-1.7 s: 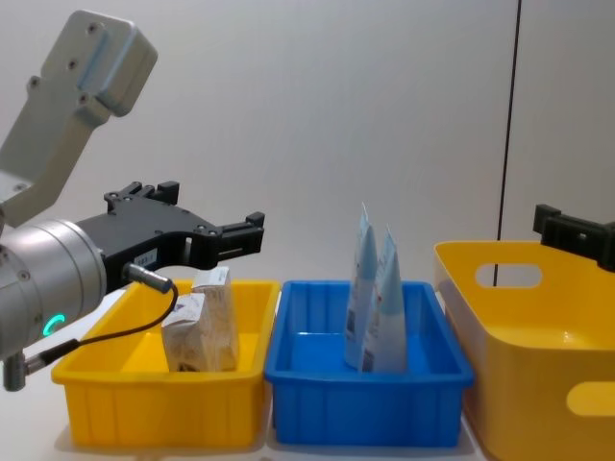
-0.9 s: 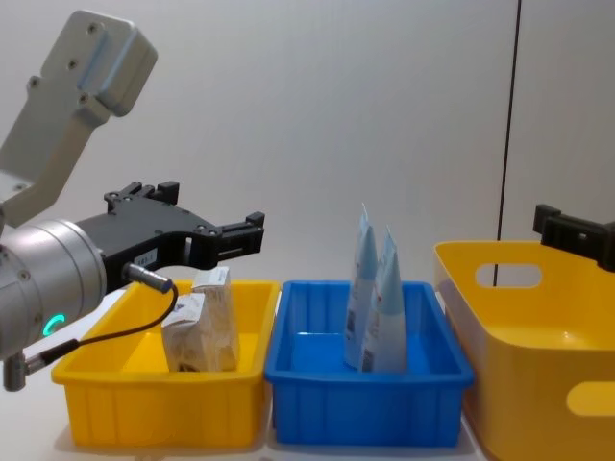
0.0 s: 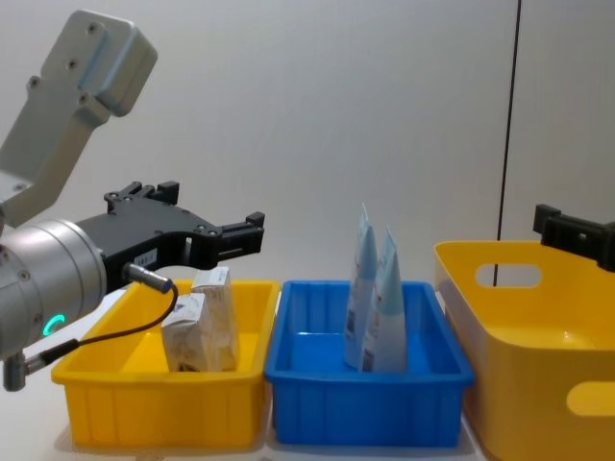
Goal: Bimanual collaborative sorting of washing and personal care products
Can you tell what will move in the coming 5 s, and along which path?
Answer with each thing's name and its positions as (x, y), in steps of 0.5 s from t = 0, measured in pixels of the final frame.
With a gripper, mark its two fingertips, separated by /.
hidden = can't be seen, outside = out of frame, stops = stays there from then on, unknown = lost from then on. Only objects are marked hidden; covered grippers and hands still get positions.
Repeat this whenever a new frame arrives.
left gripper: (257, 223)/(170, 190) (257, 223)/(170, 190) (252, 230)/(165, 201) (241, 249)/(151, 227) (230, 268)/(137, 253) (232, 285)/(140, 279) (231, 301)/(143, 296) (221, 311)/(137, 306) (217, 316)/(136, 311) (216, 322)/(137, 318) (215, 329)/(138, 327)

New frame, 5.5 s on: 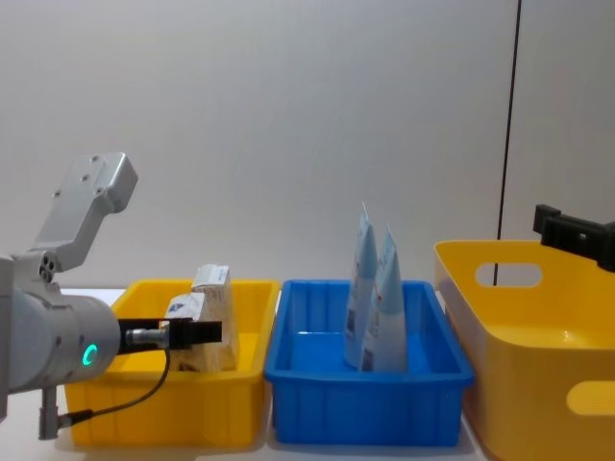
white leaf-patterned carton: (189, 350) (189, 350) (184, 350) (185, 348) (194, 306) (206, 248) (243, 231) (287, 249) (325, 286) (354, 323) (368, 345)
left gripper: (216, 331)/(141, 329) (215, 329)/(143, 327) (200, 329)/(165, 327) (196, 327)/(168, 326) (199, 286)/(170, 283) (211, 228)/(184, 222) (246, 211)/(216, 200) (287, 227)/(259, 209) (319, 260)/(295, 233) (344, 293)/(322, 257) (357, 313)/(335, 272)

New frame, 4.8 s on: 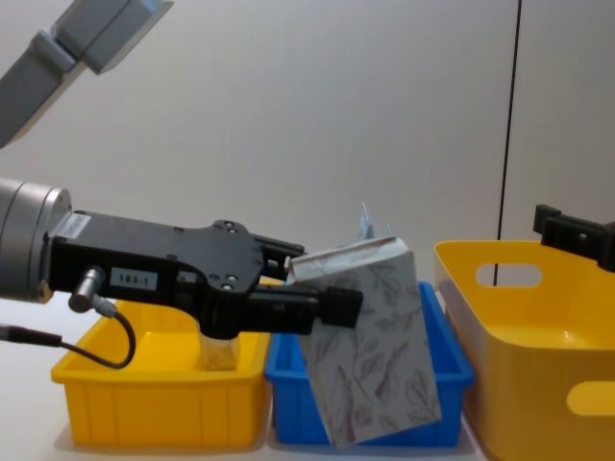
white leaf-patterned carton: (365, 341) (372, 351) (374, 352) stops
left gripper: (355, 309)/(332, 269) (361, 318)/(339, 276) stops
right gripper: (543, 218)/(613, 203) (543, 218)/(613, 203) (529, 220)/(604, 204) (514, 222)/(593, 205) (520, 249)/(574, 221) (525, 275)/(555, 237) (543, 316)/(544, 266) (535, 333)/(524, 278) (492, 338)/(486, 280) (455, 371)/(452, 303) (421, 395)/(418, 327)

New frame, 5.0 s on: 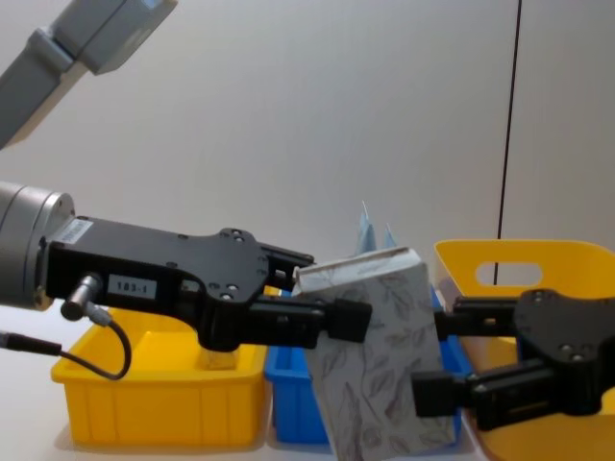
white leaf-patterned carton: (376, 354) (376, 356) (376, 361) (375, 360) (375, 359) (394, 326) (444, 278) (506, 237) (545, 208) (584, 179) (581, 212)
left gripper: (364, 322)/(342, 279) (364, 322)/(342, 280) (364, 326)/(343, 281) (366, 335)/(343, 277) (367, 343)/(342, 272) (366, 339)/(342, 268) (357, 314)/(331, 254) (340, 284)/(306, 240) (328, 271)/(284, 237) (315, 257)/(262, 234) (313, 257)/(259, 236)
right gripper: (421, 395)/(418, 327) (403, 414)/(403, 339) (395, 409)/(399, 350) (395, 399)/(400, 351) (395, 389)/(401, 351) (410, 351)/(418, 322) (456, 302)/(467, 281) (512, 260)/(526, 245) (547, 228)/(564, 217) (581, 196)/(603, 190) (577, 227)/(601, 223)

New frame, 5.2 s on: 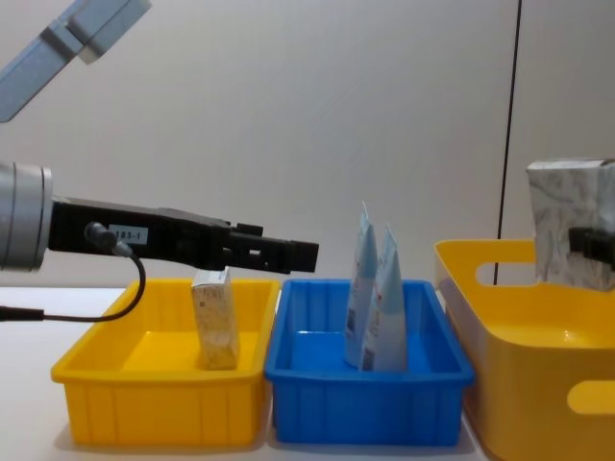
white leaf-patterned carton: (579, 225) (588, 293) (596, 362) (598, 376) stops
right gripper: (575, 240)/(601, 236) (565, 253)/(607, 244) (555, 266)/(613, 251) (546, 266)/(613, 249) (512, 242)/(586, 227) (455, 216)/(526, 207) (407, 211)/(471, 201) (376, 228)/(441, 218) (357, 249)/(422, 240) (345, 263)/(412, 253) (348, 265)/(401, 258)

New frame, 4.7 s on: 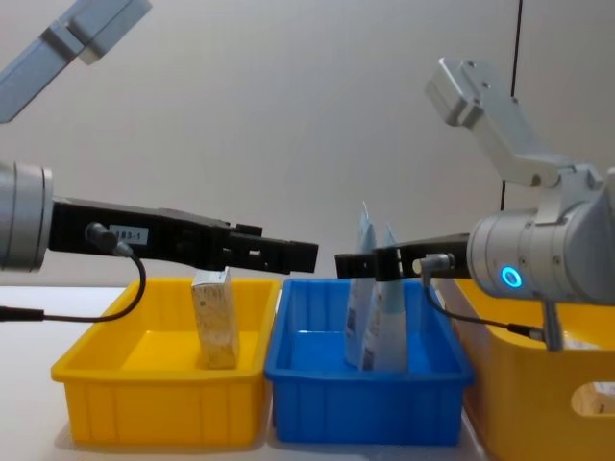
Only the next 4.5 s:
light blue and white tube: (384, 316) (380, 315) (376, 314) (372, 312) (371, 270) (387, 181) (443, 122) (514, 123) (550, 202) (550, 282)
right gripper: (341, 266)/(408, 256) (352, 265)/(396, 258) (363, 264)/(383, 260) (369, 261)/(380, 260) (377, 213)/(387, 211) (400, 118)/(410, 116) (460, 56)/(471, 55) (533, 57)/(544, 56) (569, 80)/(588, 76) (565, 94)/(602, 89)

